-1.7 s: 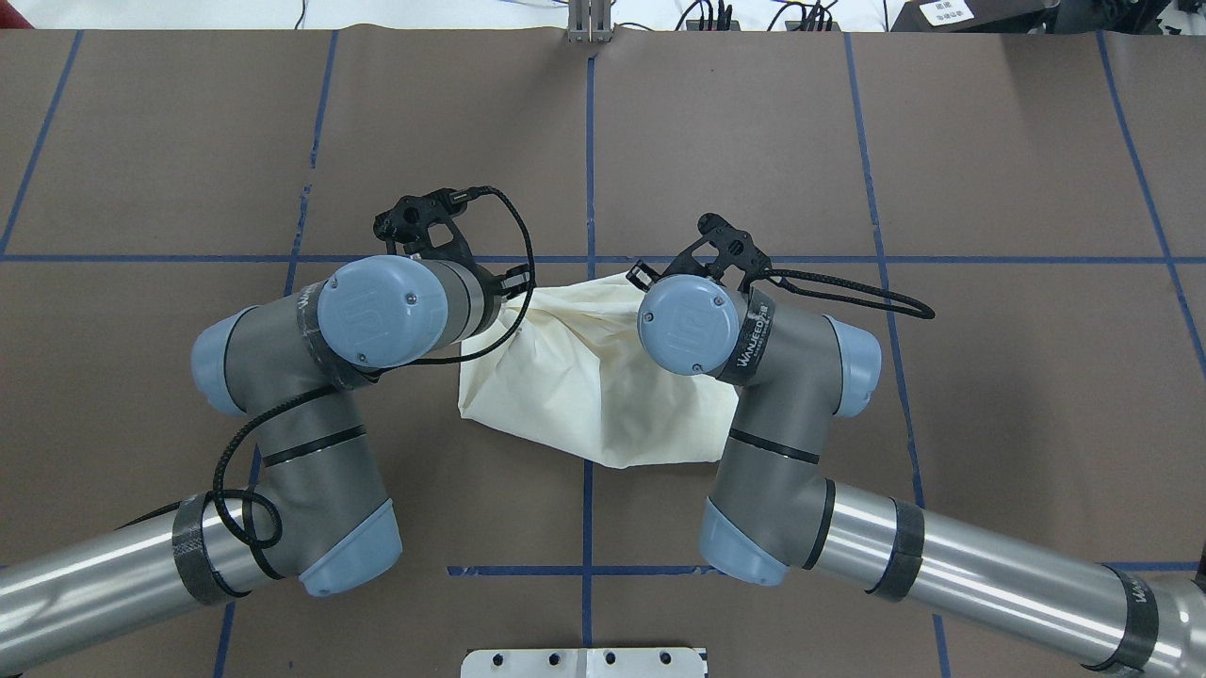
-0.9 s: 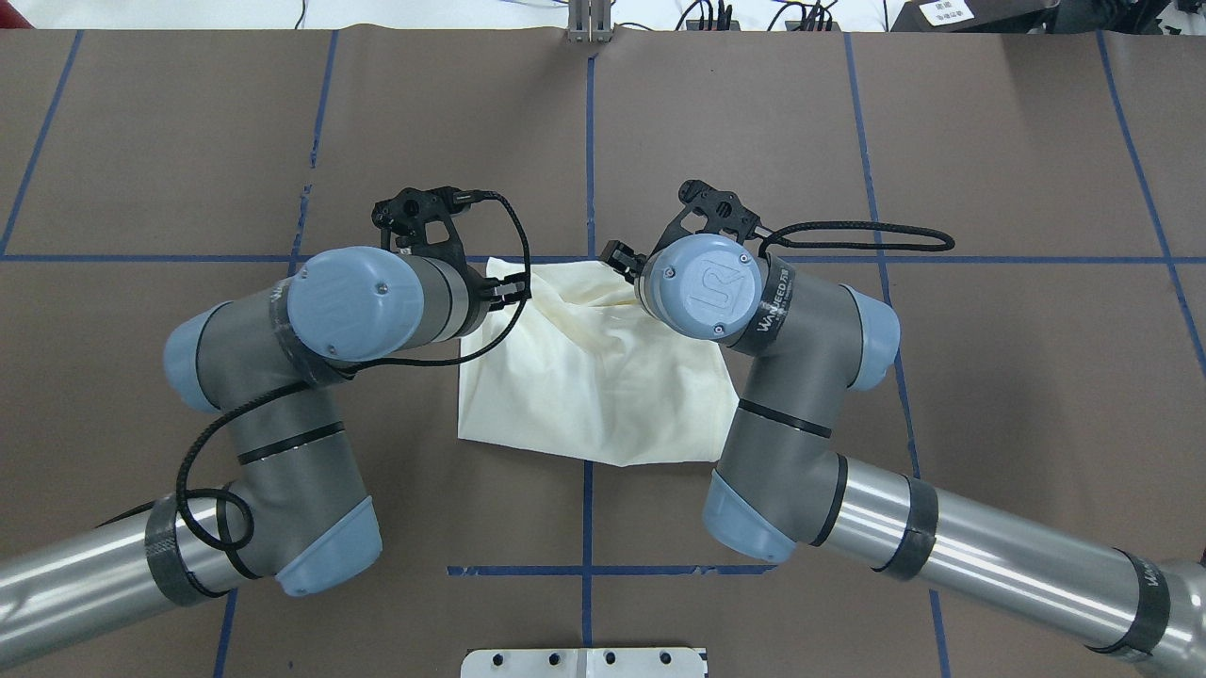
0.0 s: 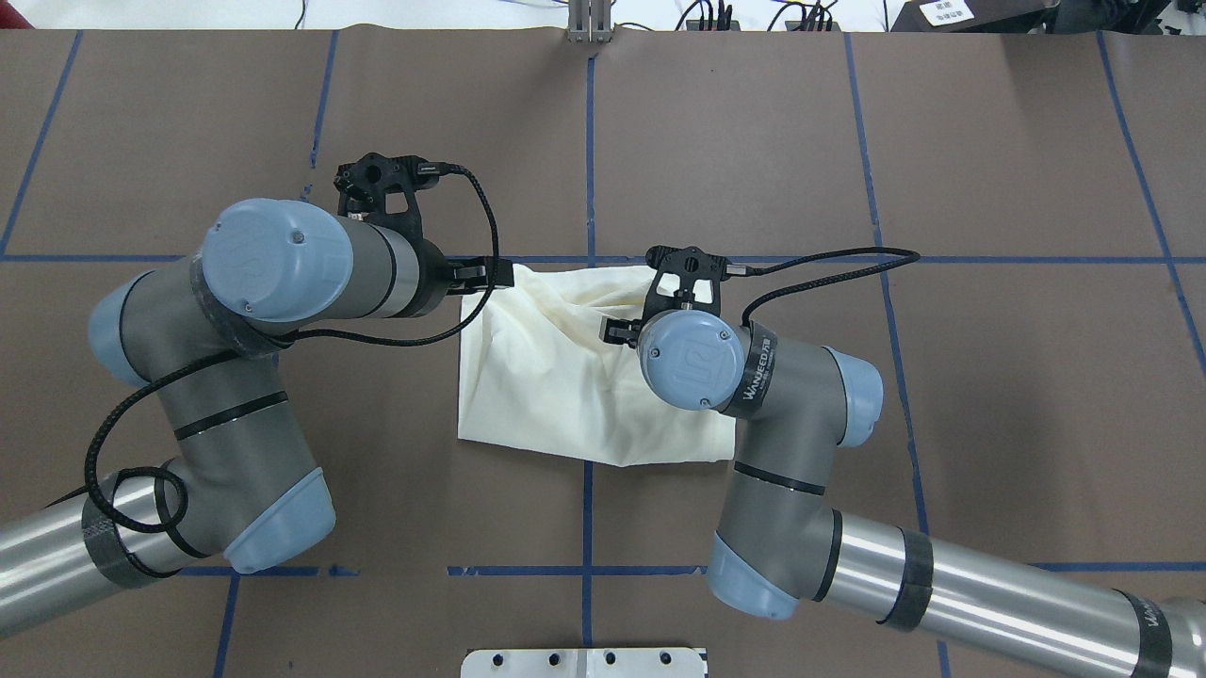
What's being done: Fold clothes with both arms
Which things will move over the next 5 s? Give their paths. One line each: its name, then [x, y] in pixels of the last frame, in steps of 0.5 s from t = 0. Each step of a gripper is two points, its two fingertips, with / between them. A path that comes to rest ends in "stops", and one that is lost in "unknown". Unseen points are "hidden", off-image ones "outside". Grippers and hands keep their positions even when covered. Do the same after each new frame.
cream white garment: [596, 363] [596, 363] [596, 363] [596, 363] [596, 363] [589, 365] [579, 371] [579, 371] [579, 371] [579, 371] [566, 377]
robot's left gripper: [426, 286]/[499, 280] [426, 287]/[499, 281] [436, 297]/[508, 291] [460, 347]/[516, 340] [495, 362]/[517, 359] [490, 368]/[491, 367] [469, 387]/[478, 386] [445, 400]/[497, 393] [454, 437]/[513, 432] [483, 438]/[496, 437] [467, 440]/[470, 440]
robot's right gripper: [628, 327]/[694, 339] [683, 244]/[746, 258] [712, 182]/[776, 201] stops

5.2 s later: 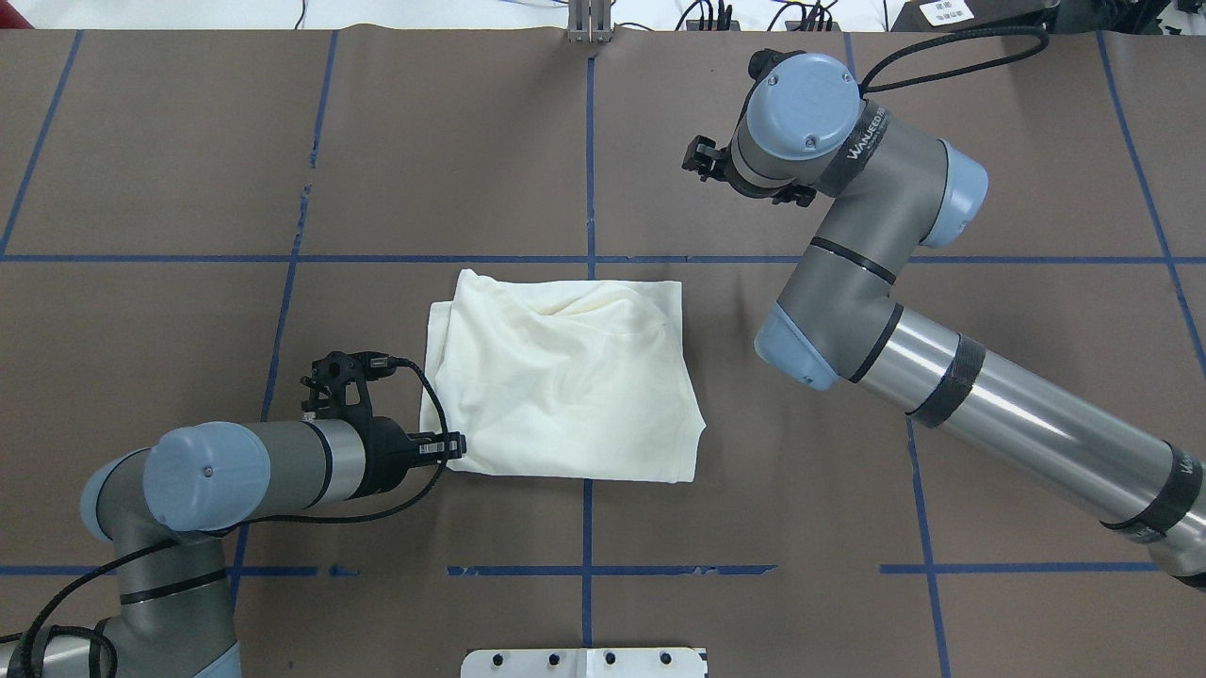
robot's left gripper: [459, 442]/[464, 442] [452, 442]/[498, 439] [458, 440]/[519, 431] [457, 436]/[517, 427] [455, 435]/[516, 426] [451, 385]/[513, 372] [459, 361]/[520, 346] [452, 369]/[514, 355] [447, 379]/[508, 366] [438, 361]/[505, 353] [411, 335]/[484, 333]

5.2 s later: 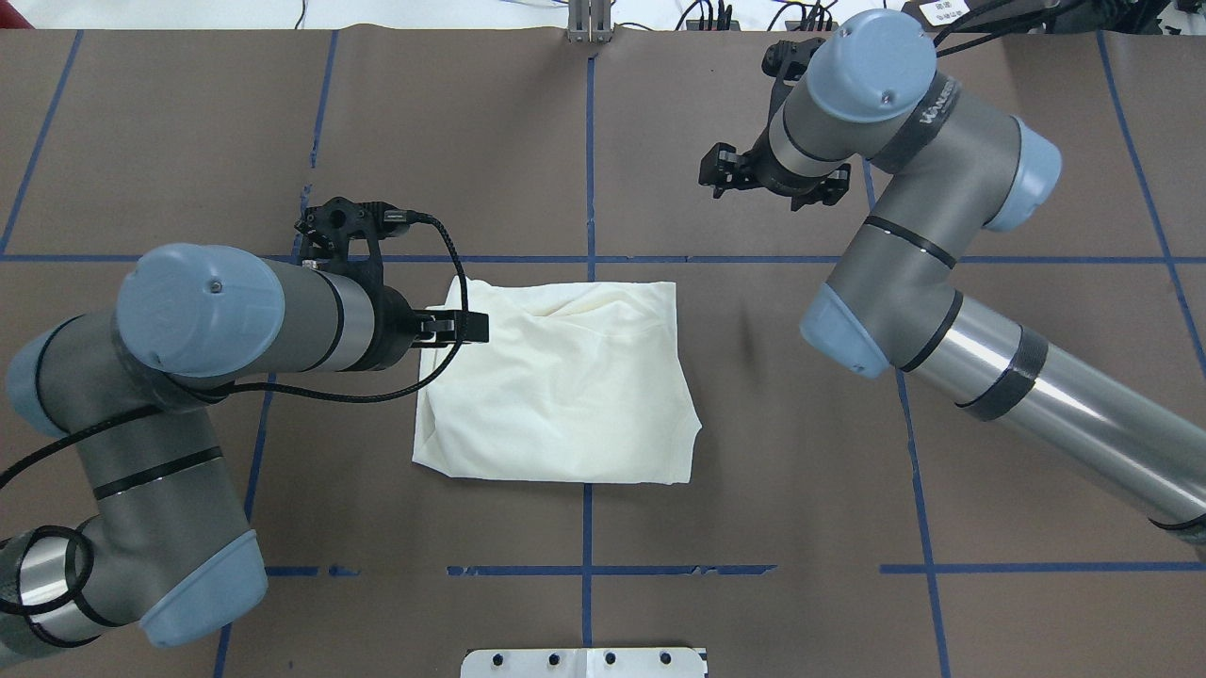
robot's left gripper: [403, 334]/[478, 332] [331, 311]/[413, 322] [168, 272]/[253, 298] outside outside outside outside outside outside outside outside
robot's right gripper: [720, 191]/[790, 202] [847, 179]/[922, 173] [1038, 217]/[1113, 202] outside outside outside outside outside outside outside outside

